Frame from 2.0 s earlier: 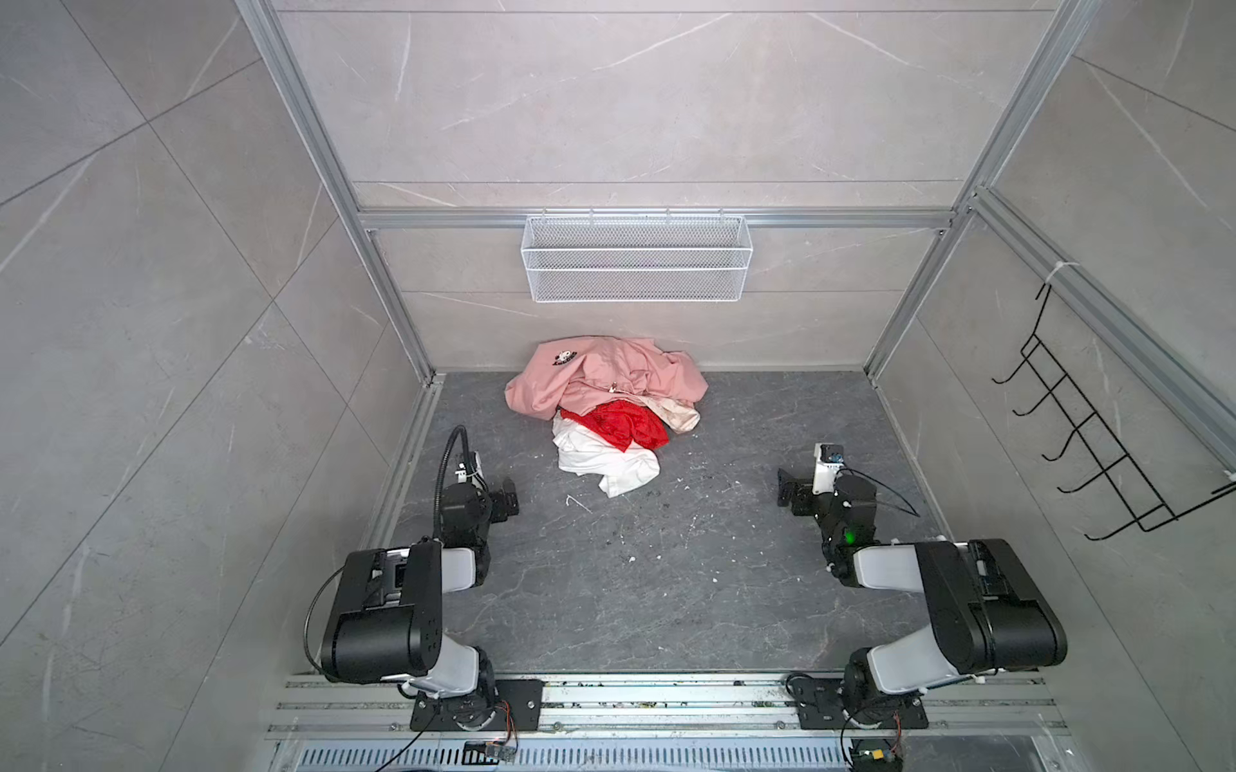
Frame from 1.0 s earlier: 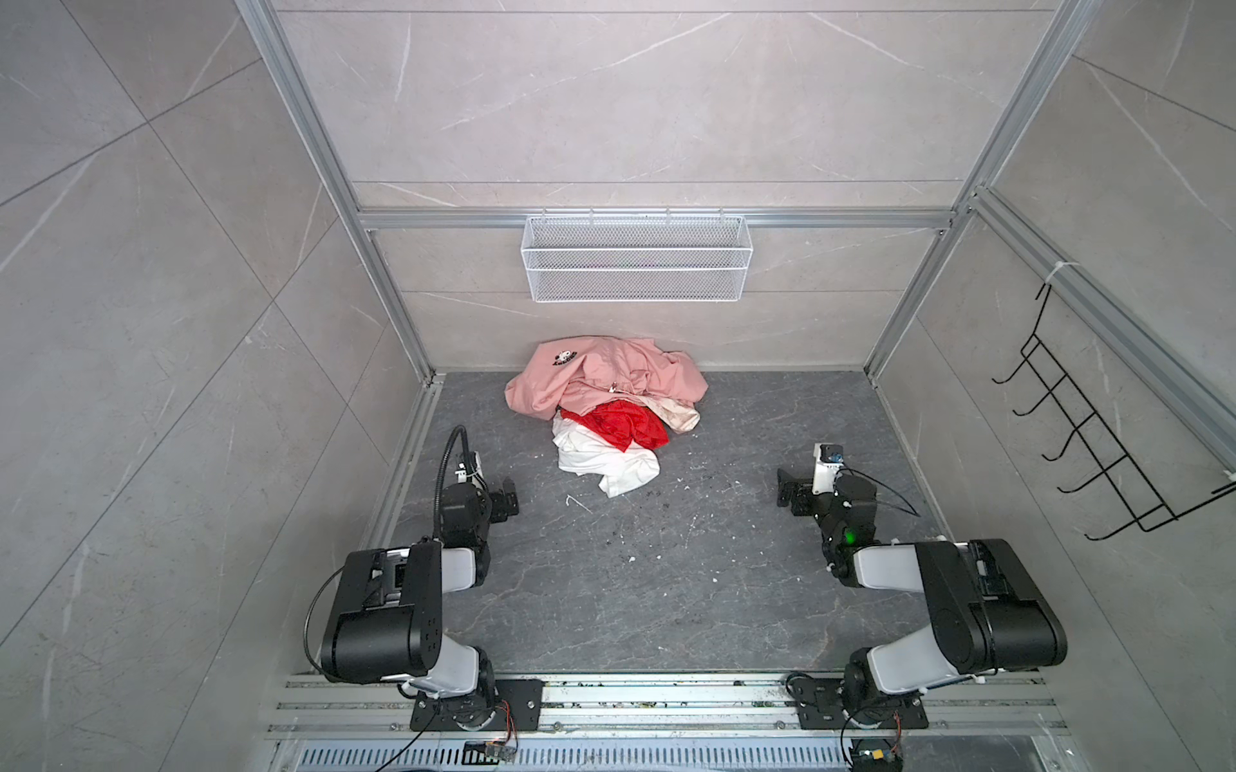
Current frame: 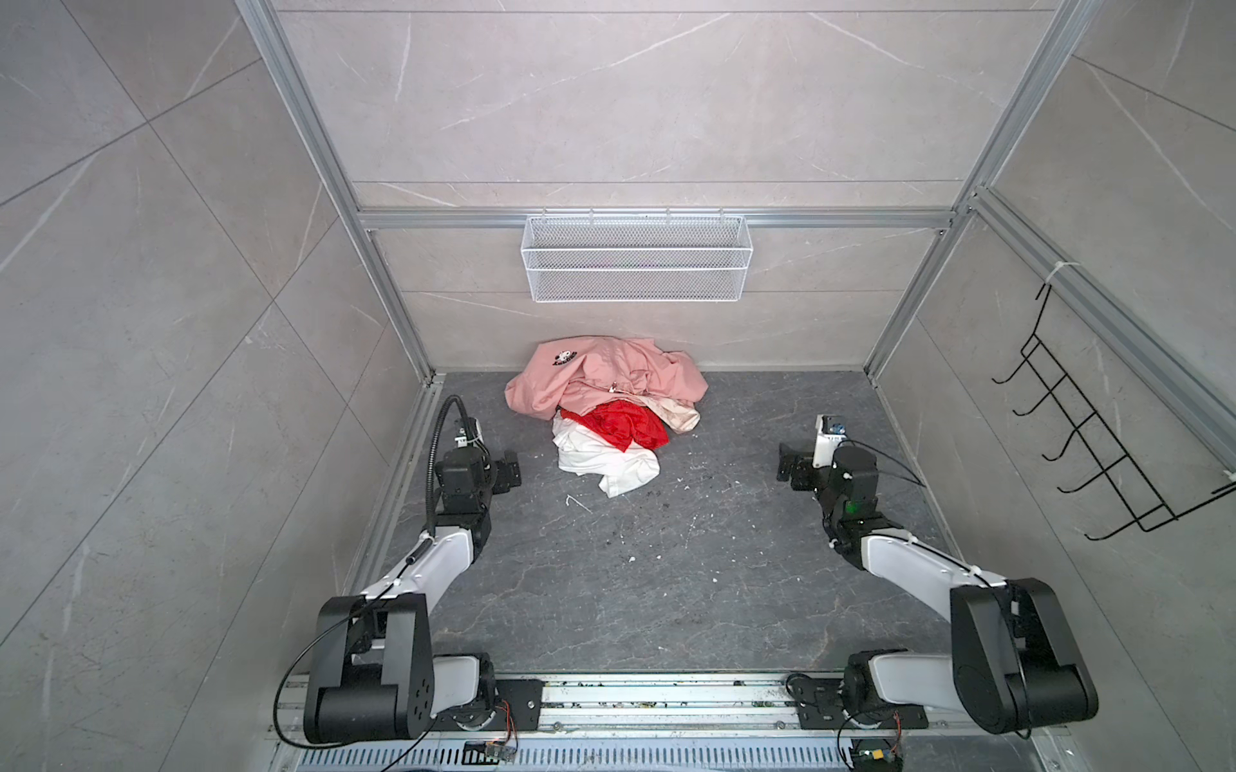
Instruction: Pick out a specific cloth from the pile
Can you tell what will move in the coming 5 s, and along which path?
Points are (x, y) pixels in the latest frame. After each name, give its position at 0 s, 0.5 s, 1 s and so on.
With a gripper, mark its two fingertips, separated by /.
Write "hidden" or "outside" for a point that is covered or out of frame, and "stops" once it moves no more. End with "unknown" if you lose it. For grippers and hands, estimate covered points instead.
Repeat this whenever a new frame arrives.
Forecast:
robot's left gripper: (458, 458)/(506, 450) (509, 431)/(556, 429) (547, 423)/(590, 424) (585, 409)/(612, 408) (597, 415)/(616, 410) (606, 423)/(626, 416) (608, 421)/(627, 415) (615, 414)/(618, 412) (616, 413)/(618, 412) (618, 397)/(619, 396) (621, 386)/(622, 386)
robot's right gripper: (782, 446)/(830, 447) (741, 427)/(786, 429) (665, 423)/(705, 417) (641, 419)/(679, 413) (635, 414)/(671, 408) (644, 426)/(681, 420) (651, 429)/(690, 422) stops

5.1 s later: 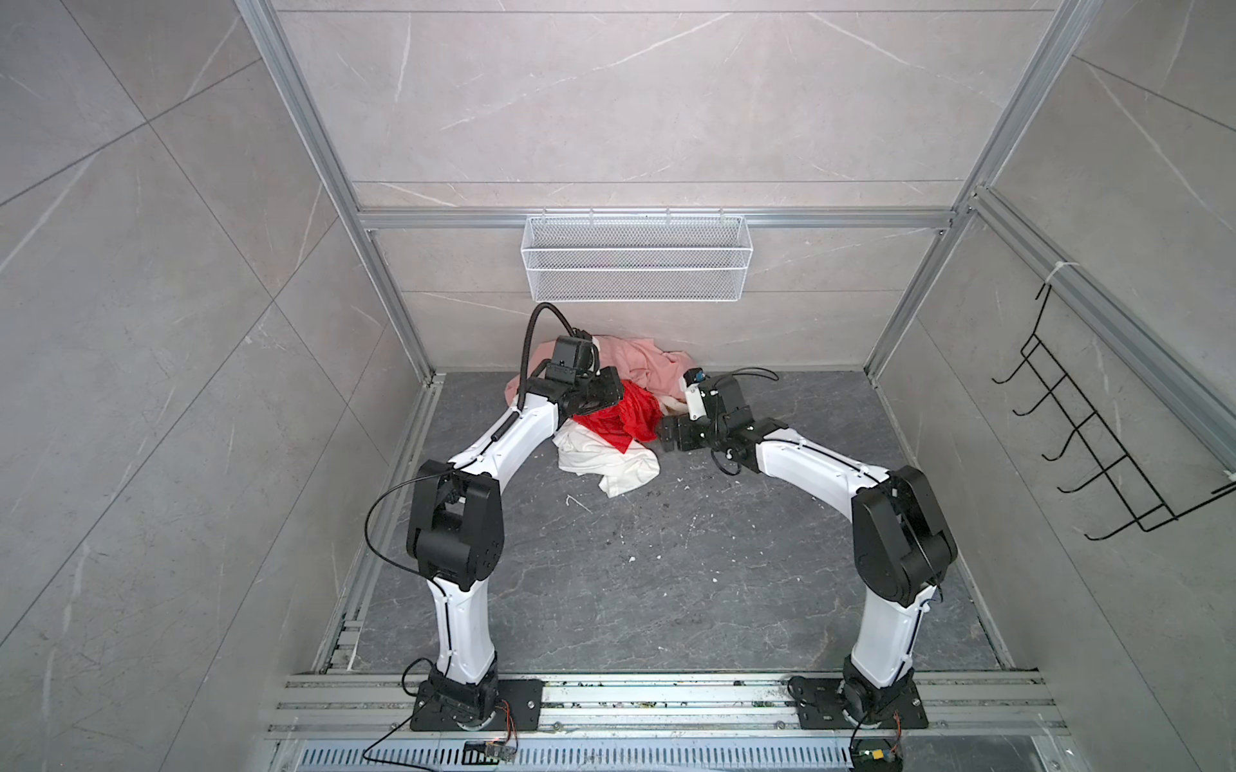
robot's left gripper: (621, 384)/(622, 384) (621, 374)/(622, 374) (622, 367)/(623, 367) (627, 352)/(628, 352) (630, 341)/(631, 341) (638, 340)/(639, 340) (644, 343)/(645, 343) (648, 343)/(649, 344) (650, 339)/(650, 339) (650, 334)/(651, 335) (648, 328)/(648, 328)
robot's right gripper: (656, 429)/(695, 422) (657, 424)/(696, 417) (660, 417)/(700, 410) (661, 418)/(701, 411) (662, 415)/(703, 408) (666, 419)/(706, 411) (669, 414)/(710, 405) (671, 416)/(712, 407) (672, 414)/(713, 403) (675, 410)/(716, 398) (682, 405)/(723, 393)

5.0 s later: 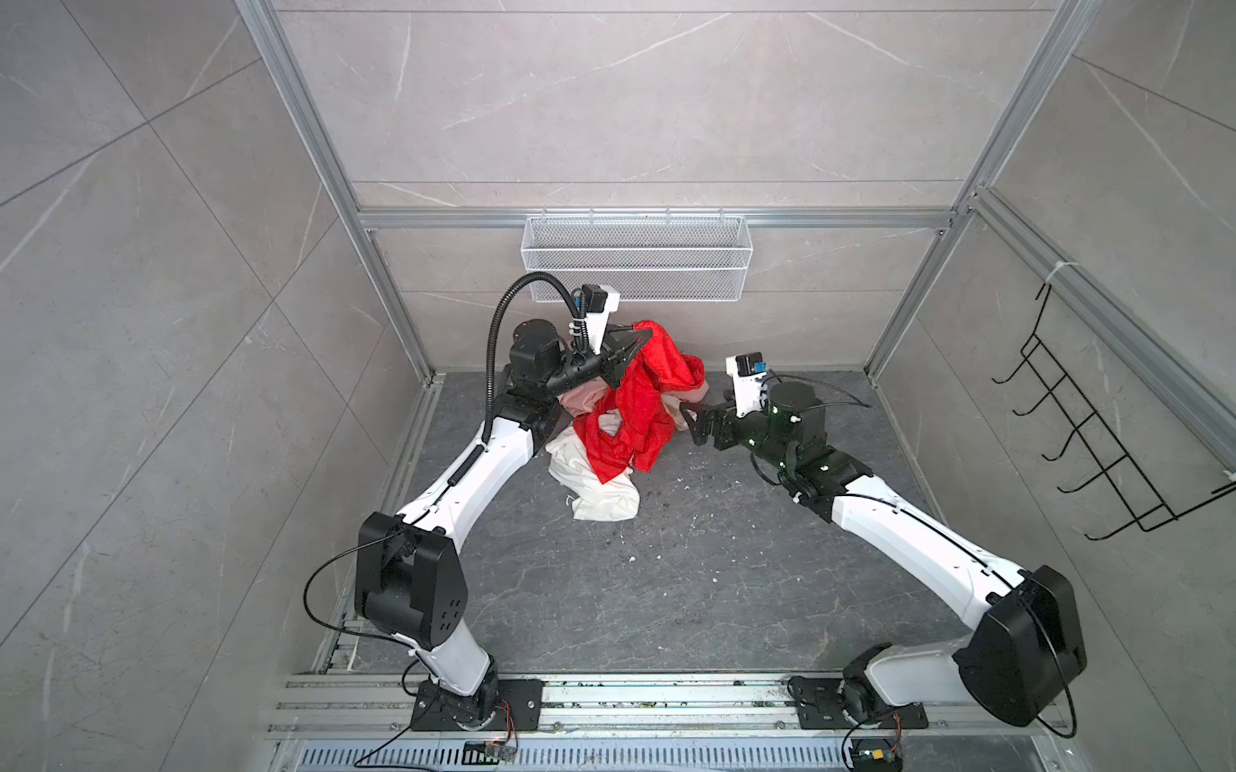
red cloth: (639, 401) (639, 400) (640, 400) (641, 398) (642, 394) (644, 388) (646, 379) (653, 369) (665, 371) (694, 382) (747, 421)
robot's left gripper: (648, 328)/(648, 328) (646, 323)/(646, 323) (647, 322)/(647, 323) (646, 318)/(647, 318) (646, 307)/(647, 308) (646, 287)/(647, 288) (645, 271)/(646, 272) (642, 246)/(643, 247) (651, 228)/(651, 229) (705, 247)/(705, 248) (745, 253)/(745, 254)
robot's right gripper: (682, 405)/(723, 393) (692, 401)/(734, 387) (693, 401)/(735, 387) (692, 401)/(734, 387) (695, 399)/(738, 385) (697, 398)/(739, 384) (698, 398)/(740, 383) (704, 396)/(747, 380) (717, 403)/(759, 382) (743, 427)/(785, 399) (769, 453)/(811, 418)

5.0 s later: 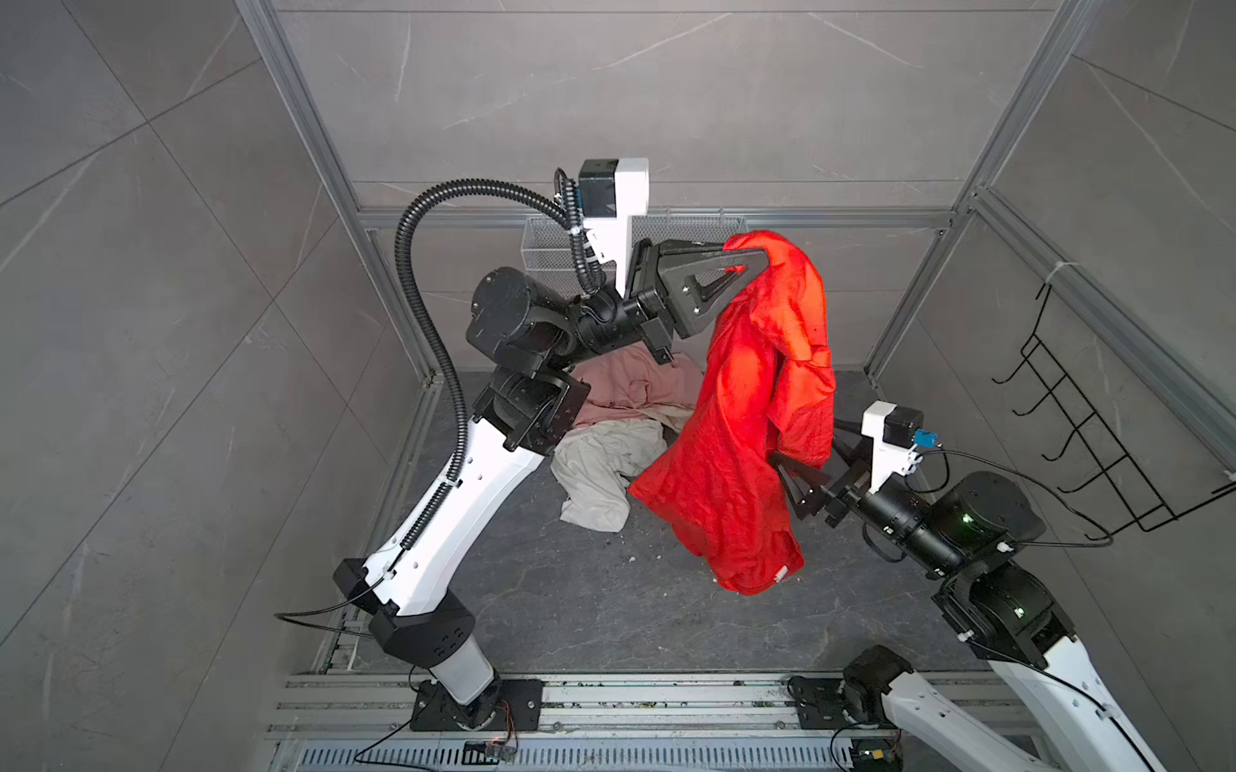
red cloth: (747, 421) (737, 417) (743, 415) (735, 413) (732, 432) (731, 464) (731, 500) (729, 535) (725, 553) (723, 562) (723, 567)
robot's left gripper: (745, 253)/(745, 254) (765, 259)/(766, 261) (772, 276)/(772, 277) (771, 272)/(772, 273) (767, 303)/(767, 304) (737, 323)/(737, 324) (718, 386)/(718, 387) (702, 443)/(703, 444) (689, 479)/(690, 480) (670, 516)/(671, 517) (659, 537)/(660, 537)
robot's right gripper: (769, 453)/(811, 419) (738, 477)/(764, 433) (738, 472)/(761, 430) (711, 458)/(741, 428) (717, 450)/(728, 439) (736, 472)/(743, 465) (736, 501)/(743, 494) (720, 524)/(727, 520) (719, 541)/(727, 538) (721, 547)/(729, 544) (724, 553)/(734, 549)

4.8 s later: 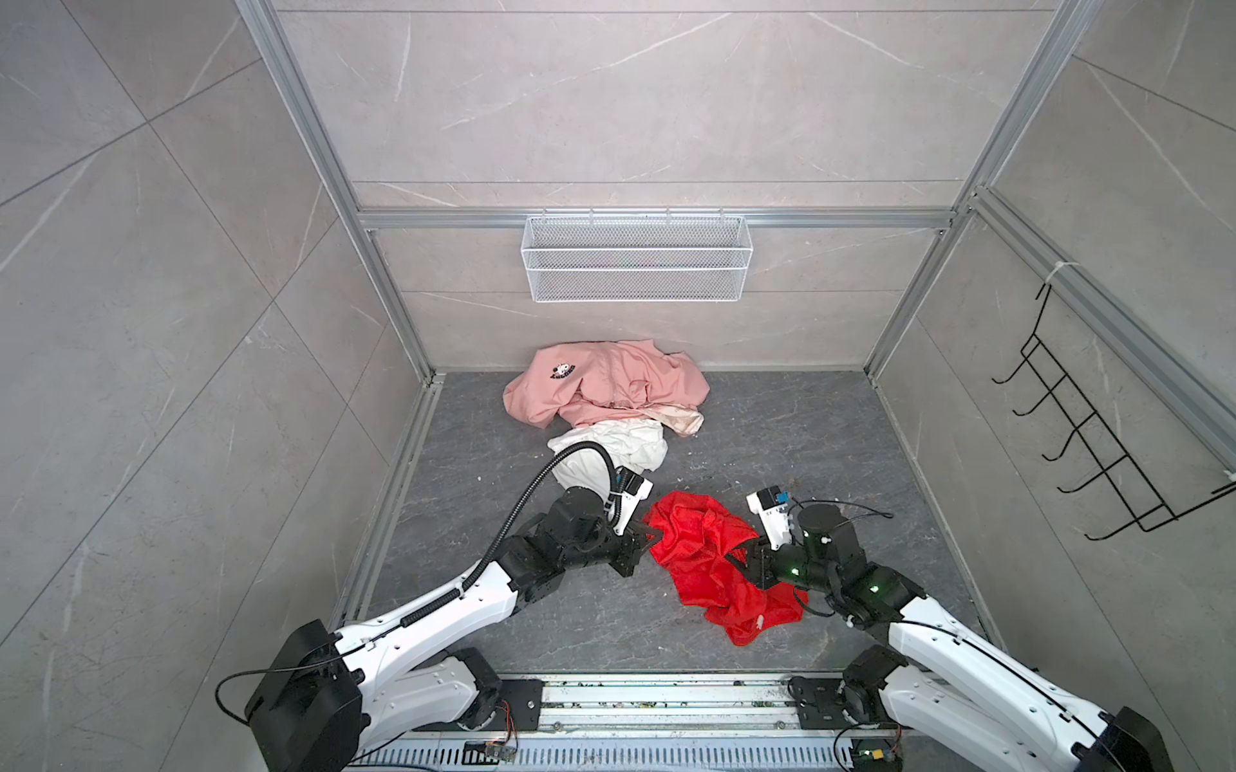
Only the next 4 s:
robot's left gripper: (663, 530)/(663, 531) (658, 539)/(658, 540) (666, 555)/(667, 555) (676, 582)/(676, 583) (679, 585)/(680, 586) (672, 569)/(688, 585) (668, 551)/(685, 569) (627, 518)/(653, 533) (490, 491)/(527, 491)
robot's right gripper: (722, 551)/(730, 548) (729, 550)/(747, 543) (734, 524)/(754, 516) (720, 530)/(736, 525) (719, 534)/(734, 530) (711, 532)/(724, 531) (718, 550)/(731, 550) (742, 498)/(777, 496) (773, 495)/(822, 491)

